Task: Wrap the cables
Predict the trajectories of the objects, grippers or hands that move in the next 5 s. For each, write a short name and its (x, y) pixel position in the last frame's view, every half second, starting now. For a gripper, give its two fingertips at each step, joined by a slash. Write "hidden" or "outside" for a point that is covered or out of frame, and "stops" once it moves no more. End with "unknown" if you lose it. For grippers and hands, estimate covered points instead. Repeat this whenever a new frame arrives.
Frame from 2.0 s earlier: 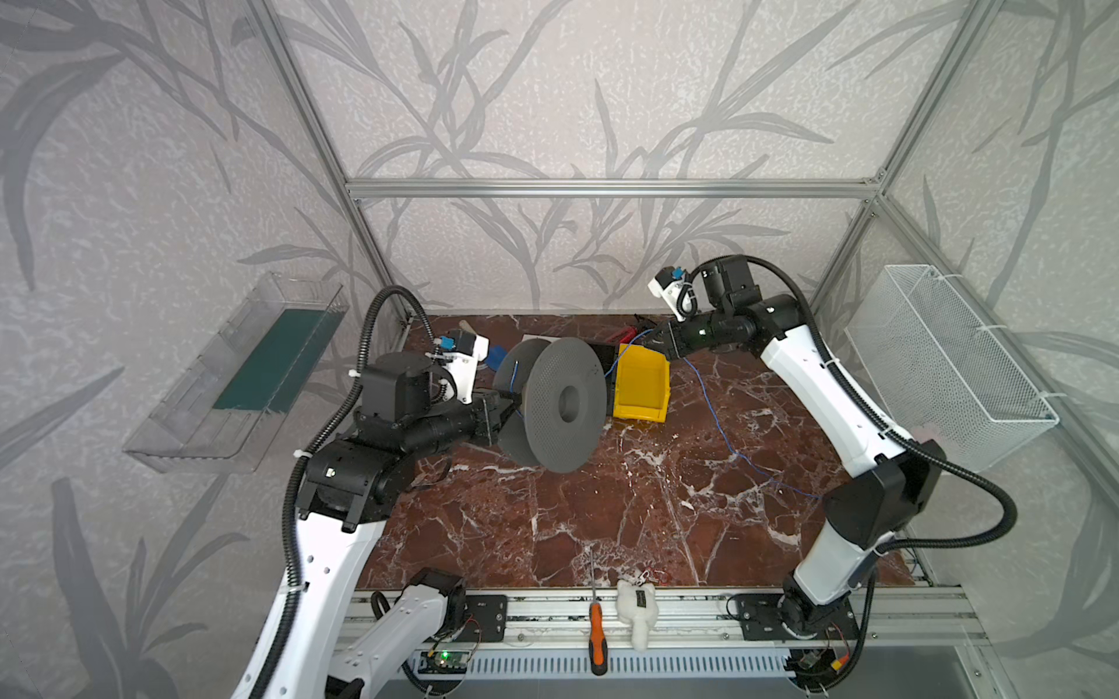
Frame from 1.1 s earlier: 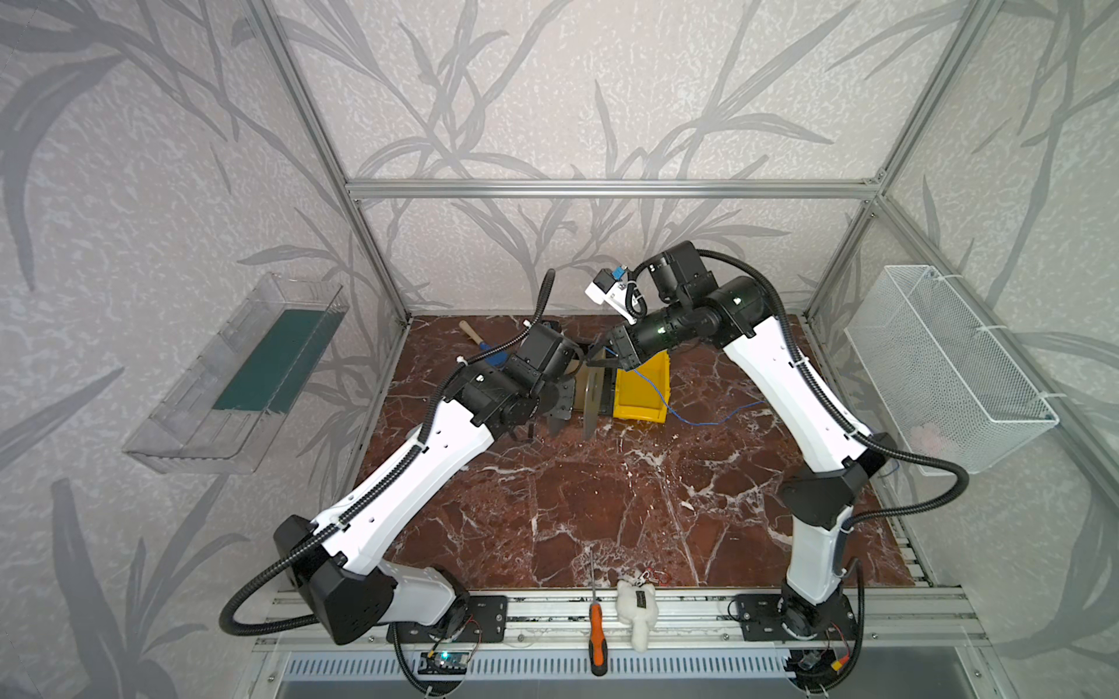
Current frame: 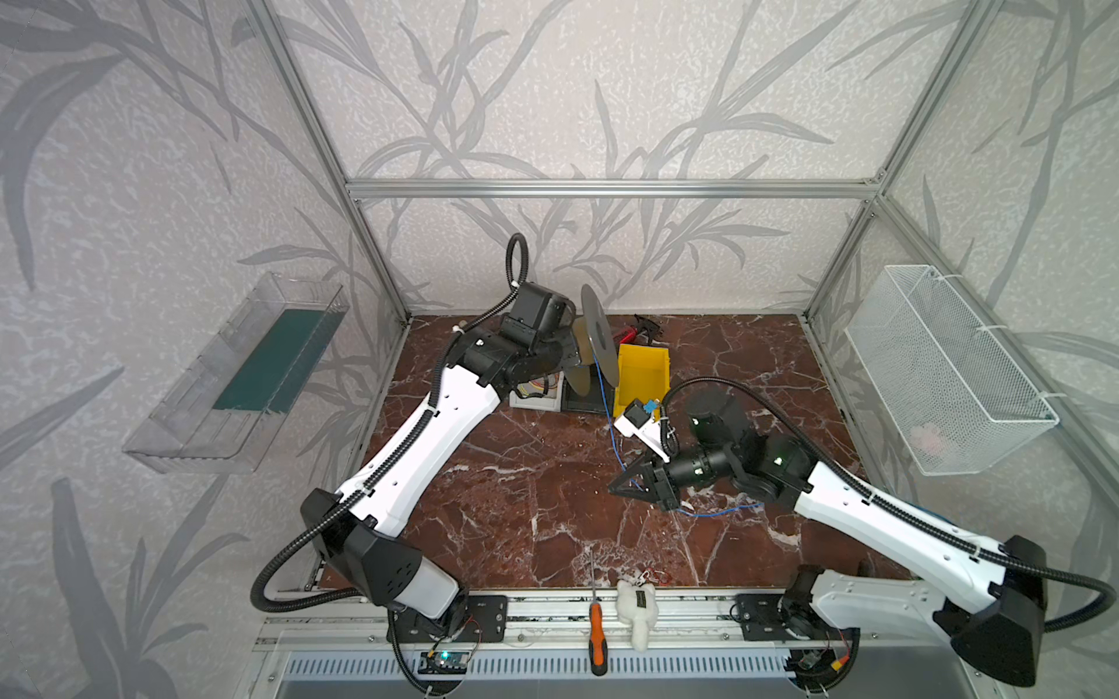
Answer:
grey cable spool: (581, 348) (559, 348) (542, 313) (544, 329) (558, 370) (587, 436) (589, 414) (613, 380) (626, 362) (597, 344) (579, 340)
thin blue cable: (670, 500) (659, 484) (675, 514) (684, 492) (721, 434) (723, 399) (674, 425) (673, 440) (666, 489) (675, 505) (670, 483)
robot's left gripper: (566, 349)/(566, 349) (535, 350)/(536, 350) (516, 326)/(517, 326) (499, 327)/(500, 327) (513, 375)/(514, 375) (557, 453)/(558, 453) (569, 433)/(569, 433) (595, 383)/(596, 383) (610, 381)/(610, 381) (581, 367)/(581, 367) (562, 363)/(563, 363)
robot's right gripper: (610, 490)/(610, 490) (621, 479)/(621, 479) (628, 514)/(632, 509) (646, 499)/(646, 499) (680, 413)/(680, 413) (681, 356)/(681, 356) (638, 347)/(638, 347) (619, 401)/(619, 401) (619, 460)/(619, 460) (630, 480)/(630, 480) (645, 473)/(645, 473)

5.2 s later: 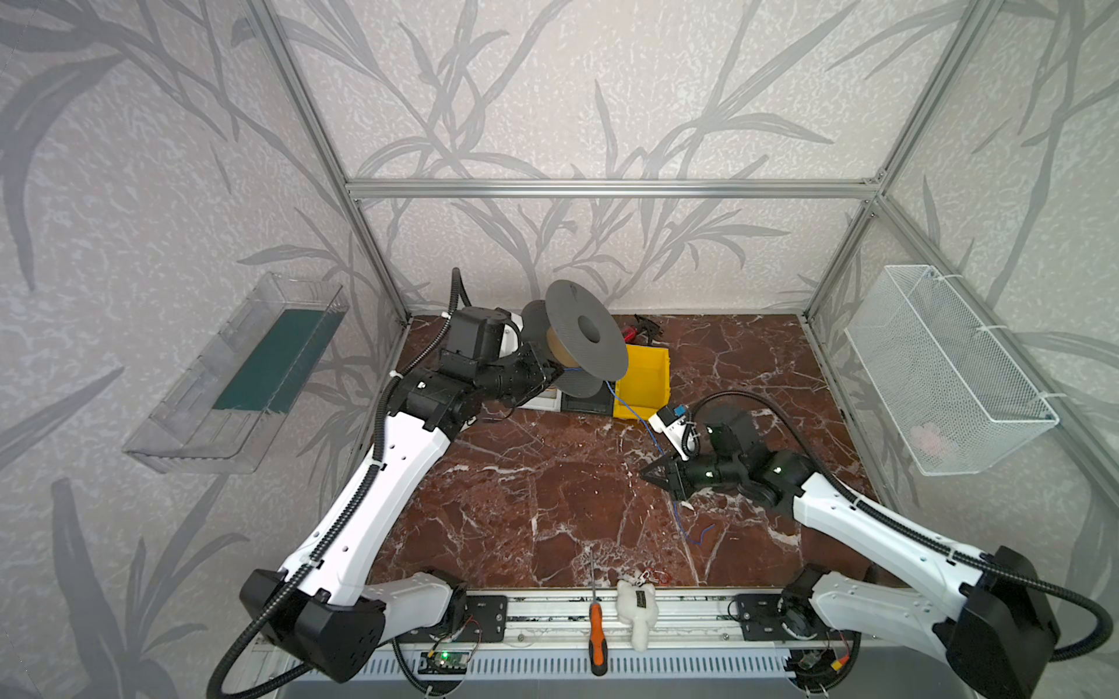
grey cable spool: (573, 339) (575, 341) (575, 342) (573, 350) (587, 388) (603, 418) (603, 402) (612, 386) (617, 372) (615, 366) (614, 362)
thin blue cable: (668, 475) (664, 477) (661, 479) (688, 443) (701, 397) (700, 395) (680, 412) (664, 434) (653, 447) (649, 441) (648, 439)
robot's left gripper: (560, 366)/(560, 366) (558, 367)/(558, 366) (560, 368)/(560, 368) (554, 373)/(555, 373) (561, 422)/(561, 422) (577, 448)/(578, 448) (566, 406)/(567, 406) (580, 387)/(580, 387) (580, 373)/(580, 373) (582, 365)/(583, 365) (589, 366)/(590, 367)
robot's right gripper: (642, 474)/(642, 474) (639, 492)/(639, 492) (639, 502)/(639, 502) (671, 435)/(671, 435) (677, 382)/(677, 382) (682, 378)/(682, 378) (638, 387)/(638, 387) (621, 404)/(621, 404) (616, 429)/(617, 428) (623, 444)/(624, 443) (617, 449)/(617, 449)

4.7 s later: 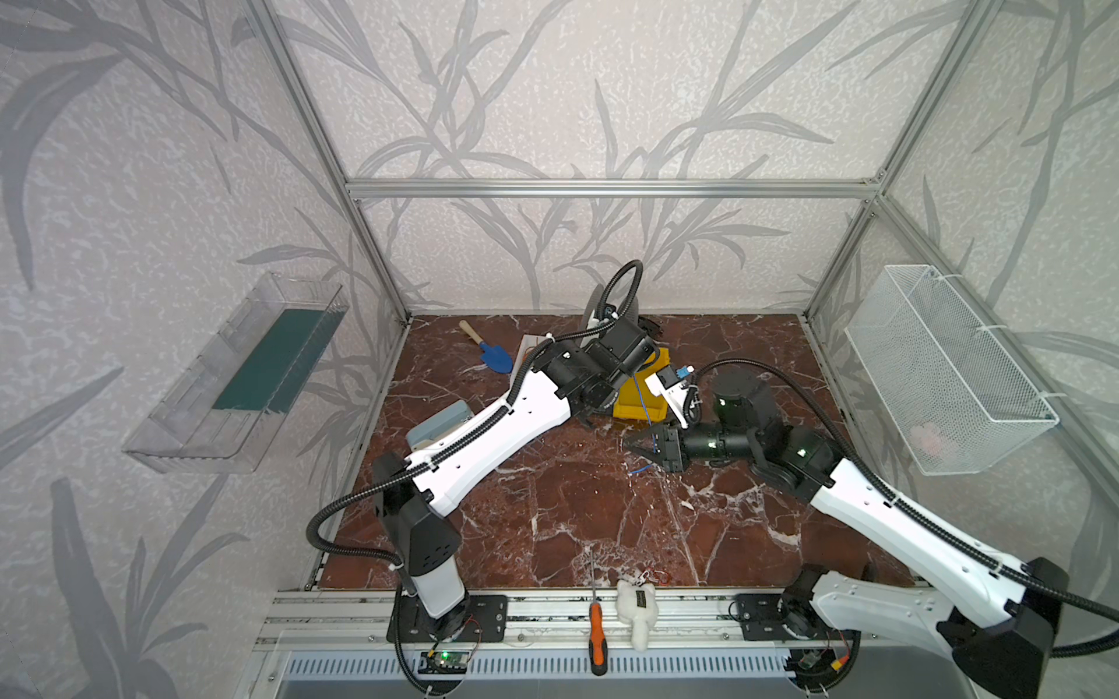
grey cable spool: (615, 365) (613, 359) (615, 358) (609, 373) (593, 413) (576, 442) (555, 441) (549, 440) (549, 438) stops
thin blue cable: (647, 437) (649, 441) (653, 435) (648, 432) (630, 446) (605, 457) (537, 453) (522, 450) (526, 450) stops
robot's left gripper: (582, 364)/(582, 364) (593, 367)/(594, 367) (597, 384)/(598, 384) (600, 389)/(600, 389) (577, 450)/(577, 450) (563, 471)/(564, 471) (543, 468)/(543, 468) (542, 467)/(542, 466) stops
robot's right gripper: (625, 445)/(625, 445) (622, 446)/(622, 446) (648, 456)/(649, 456) (670, 431)/(670, 431) (652, 484)/(652, 484) (641, 506)/(644, 503) (640, 508)/(654, 498) (629, 451)/(643, 440) (566, 411)/(580, 417) (543, 420)/(554, 434) (533, 436)/(543, 447)

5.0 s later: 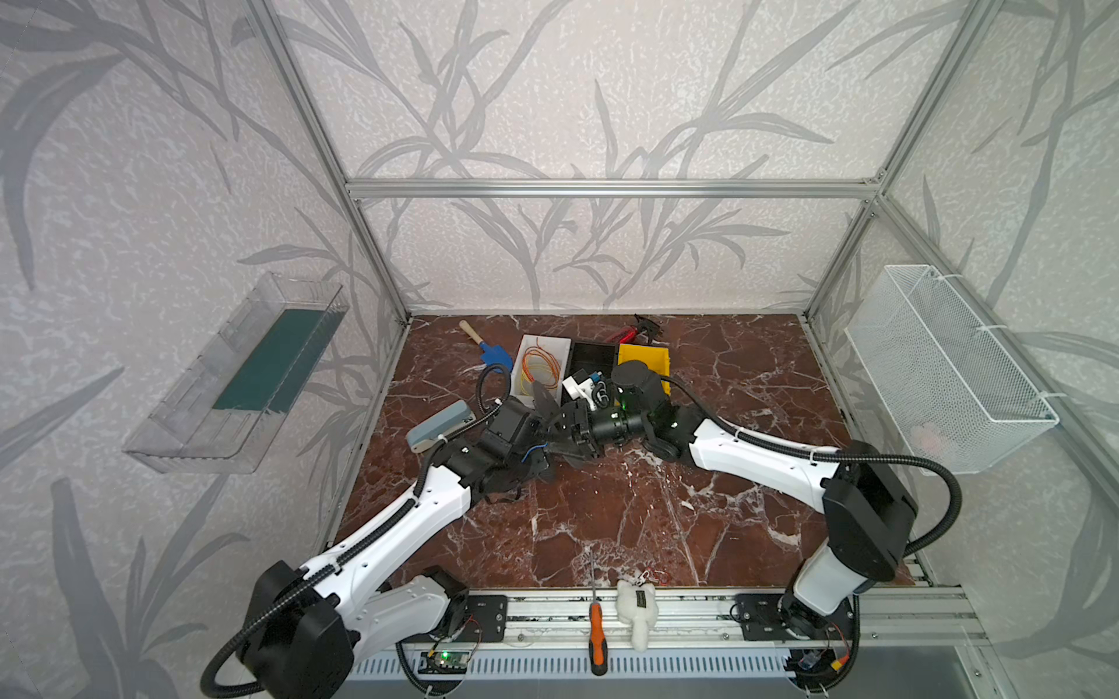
grey cable spool: (547, 432) (546, 432) (542, 432) (535, 435) (534, 439) (539, 439) (548, 436) (570, 434) (575, 443) stops
thin blue cable: (533, 453) (537, 460) (539, 463) (537, 469) (540, 474) (553, 485) (561, 484) (577, 464) (577, 461) (574, 458) (575, 450)
robot's left gripper: (535, 461)/(536, 460) (533, 461)/(533, 461) (529, 462)/(530, 462) (523, 467)/(524, 466) (520, 472)/(521, 472) (518, 474)/(518, 473) (541, 466)/(542, 466) (569, 456)/(569, 456) (565, 470)/(565, 469) stops
robot's right gripper: (533, 436)/(543, 447) (541, 446)/(547, 452) (541, 452)/(547, 457) (538, 457)/(544, 460) (536, 455)/(542, 458) (538, 459)/(539, 459) (564, 498)/(564, 498) (612, 508)/(612, 507) (610, 511)/(611, 511) (617, 529)/(621, 525) (620, 521)/(620, 521)

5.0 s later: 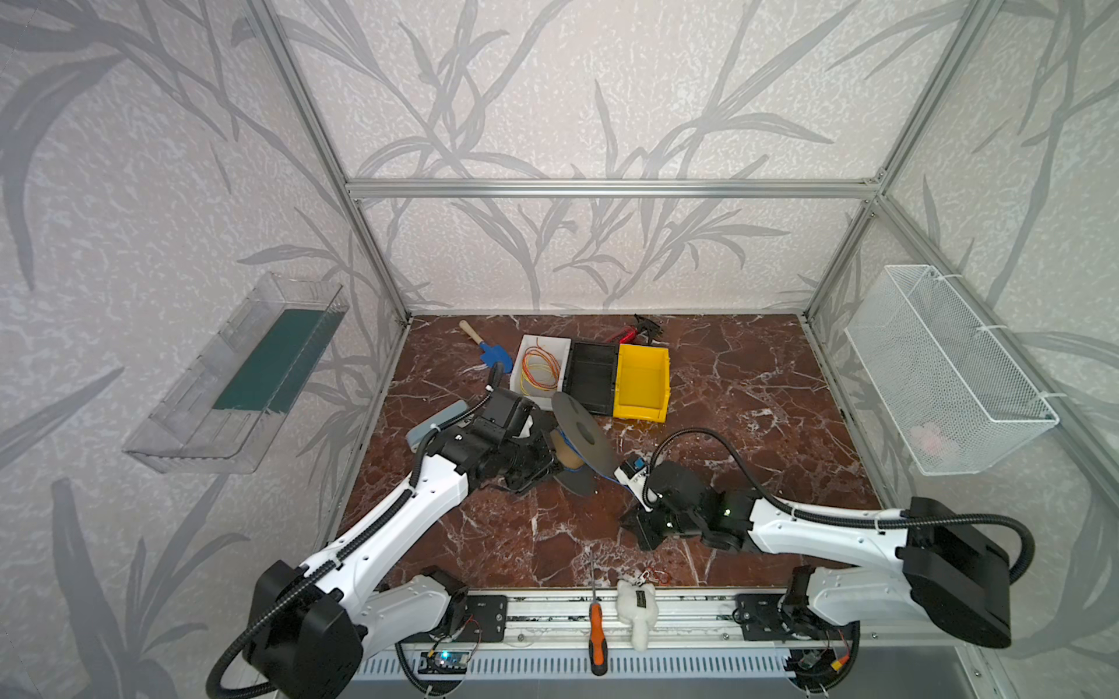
grey cable spool: (577, 444) (585, 439) (602, 428) (600, 411) (636, 426) (668, 435) (686, 431) (687, 447) (685, 467) stops
thin blue cable: (575, 449) (609, 465) (624, 458) hidden hidden hidden hidden hidden hidden hidden hidden
robot's left gripper: (563, 469)/(563, 469) (569, 464)/(570, 464) (585, 451)/(585, 451) (577, 445)/(578, 445) (605, 470)/(605, 470) (630, 469)/(630, 469) (644, 460)/(644, 460) (650, 471)/(650, 471) (645, 488)/(645, 488) (641, 495)/(641, 495) (635, 482)/(635, 482)
robot's right gripper: (621, 521)/(621, 521) (649, 506)/(649, 506) (654, 491)/(654, 491) (650, 422)/(650, 422) (689, 414)/(689, 414) (716, 398)/(716, 398) (733, 393)/(733, 392) (710, 397)/(710, 397) (681, 422)/(681, 422) (676, 431)/(676, 431) (681, 429)/(686, 407)

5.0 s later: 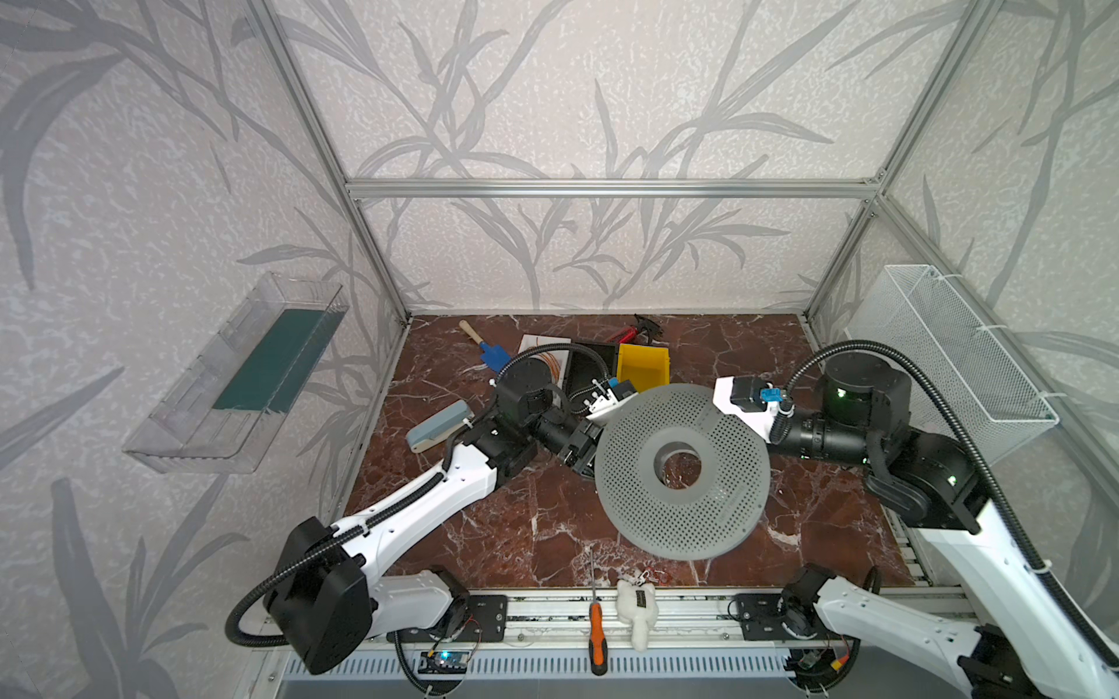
grey cable spool: (680, 472) (641, 411) (620, 386) (613, 395) (622, 430) (631, 492) (628, 488) (642, 489) stops
robot's left gripper: (637, 485)/(637, 485) (608, 417)/(608, 416) (580, 379)/(580, 379) (575, 400)/(575, 399) (586, 427)/(586, 427) (600, 484)/(600, 484) (593, 477)/(597, 476) (559, 475)/(579, 468) (505, 423)/(548, 416) (450, 423)/(495, 419) (434, 420)/(476, 412)
robot's right gripper: (681, 430)/(685, 410) (682, 420)/(699, 386) (686, 450)/(702, 416) (716, 414)/(735, 399) (709, 397)/(726, 397) (701, 392)/(720, 394) (698, 395)/(717, 397) (701, 394)/(724, 394) (716, 388)/(757, 384) (732, 401)/(778, 396) (722, 422)/(764, 417)

